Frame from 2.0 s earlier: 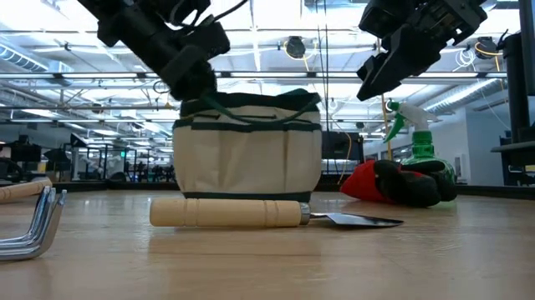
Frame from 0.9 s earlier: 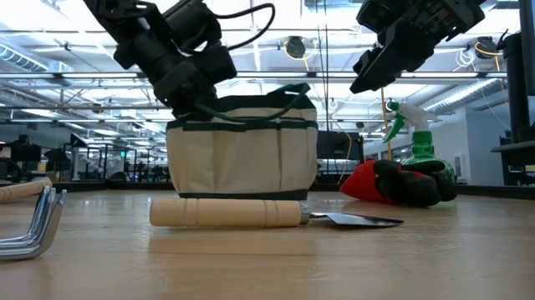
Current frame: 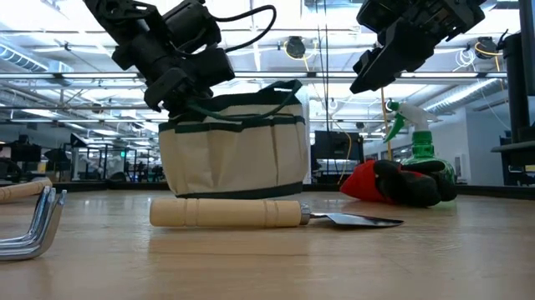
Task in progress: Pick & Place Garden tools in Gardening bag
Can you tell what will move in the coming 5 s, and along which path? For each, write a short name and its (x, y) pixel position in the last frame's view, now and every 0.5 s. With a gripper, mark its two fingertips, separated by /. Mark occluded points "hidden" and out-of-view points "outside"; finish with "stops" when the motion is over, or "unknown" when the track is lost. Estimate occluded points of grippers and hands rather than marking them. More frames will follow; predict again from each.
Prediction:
beige and green gardening bag: (233, 146) (232, 148) (222, 142) stops
robot's left gripper: (231, 150)/(225, 149) (232, 145)/(225, 143) (222, 123)/(211, 118) (219, 56)/(211, 49) (222, 78)/(221, 74) (230, 109)/(230, 106) (237, 131)/(236, 129) (235, 133)/(234, 132) (238, 131)/(236, 130) (252, 149)/(257, 145) (248, 153)/(255, 149)
robot's right gripper: (363, 77)/(353, 87) (364, 77)/(353, 87) (363, 77)/(353, 88) (364, 95)/(353, 104) (374, 122)/(363, 129) (367, 108)/(356, 115) (367, 108)/(356, 115) (367, 108)/(356, 115) (367, 108)/(356, 115) (363, 100)/(352, 108) (363, 99)/(351, 106)

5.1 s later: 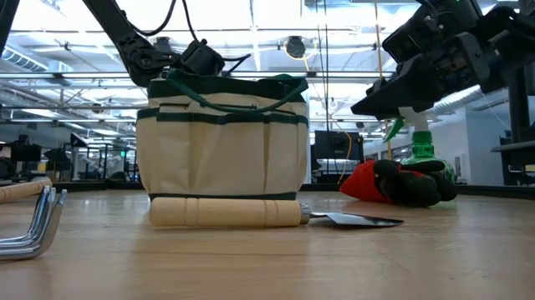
robot's left gripper: (249, 152)/(255, 148) (237, 165)/(245, 163) (234, 178)/(242, 177) (232, 195)/(239, 195) (232, 193)/(236, 194) (237, 161)/(240, 161) (237, 138)/(240, 137) (235, 125)/(238, 124) (235, 98)/(237, 97) (236, 85)/(239, 83) (239, 72)/(242, 69)
robot's right gripper: (363, 100)/(352, 107) (380, 131)/(368, 137) (372, 120)/(361, 127) (366, 107)/(356, 117) stops

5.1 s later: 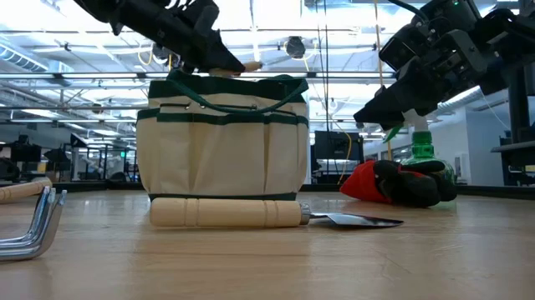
slim wooden-handled garden tool: (251, 66) (254, 61) (257, 56) (255, 58) (249, 68) hidden hidden hidden hidden hidden hidden
robot's left gripper: (240, 71)/(242, 68) (243, 63)/(245, 61) (244, 59)/(246, 55) (240, 65)/(241, 62) (233, 77)/(234, 74) (222, 89)/(223, 86) (211, 91)/(211, 88) (196, 99)/(195, 95) (197, 111)/(197, 108) (217, 113)/(216, 109) (214, 139)/(214, 136)

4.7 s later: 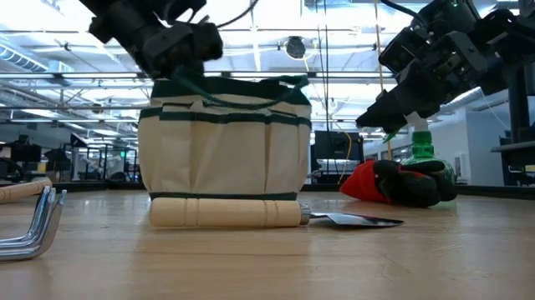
robot's left gripper: (221, 125)/(221, 122) (210, 142)/(210, 140) (212, 144)/(212, 141) (213, 144)/(213, 141) (214, 143)/(213, 140) (214, 139)/(214, 136) (215, 105)/(215, 98) (203, 84)/(202, 76) (177, 83)/(177, 75) (163, 93)/(164, 85) (163, 93)/(164, 85)
robot's right gripper: (366, 108)/(357, 119) (366, 108)/(357, 119) (366, 108)/(357, 119) (366, 108)/(357, 119) (366, 108)/(357, 119) (366, 107)/(356, 118) (361, 99)/(352, 109) (361, 98)/(352, 108) (373, 58)/(358, 73) (372, 31)/(357, 48) (332, 9)/(314, 32)

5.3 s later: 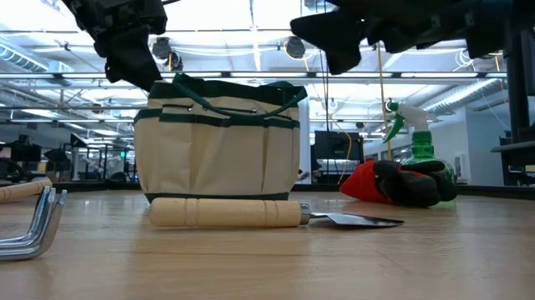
wooden-handled trowel: (274, 214) (274, 214) (274, 214) (274, 214) (274, 214) (274, 214) (266, 213) (260, 210) (257, 160) (261, 75) (265, 28)
robot's right gripper: outside/(292, 27) (278, 90)/(259, 114) (303, 188)/(286, 189) (294, 170)/(278, 176) (279, 183)/(263, 186) (270, 219)/(256, 216) (275, 231)/(265, 225) (269, 225)/(264, 223) (257, 168)/(250, 173) (255, 55)/(247, 68) outside/(247, 10)

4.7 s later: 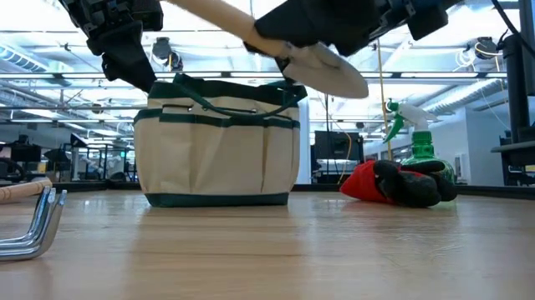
wooden-handled trowel: (264, 40) (266, 21) (243, 30) (233, 31) (231, 32) (229, 33) (226, 39) (220, 46) (218, 57) hidden hidden
robot's right gripper: (257, 26)/(249, 38) outside/(243, 1) (237, 27)/(234, 32) (230, 28)/(228, 32) (227, 27)/(227, 30) (226, 32)/(225, 35) (227, 37)/(226, 40) (227, 32)/(227, 36) (215, 54)/(216, 57) (221, 80)/(221, 82) (237, 121)/(238, 122)

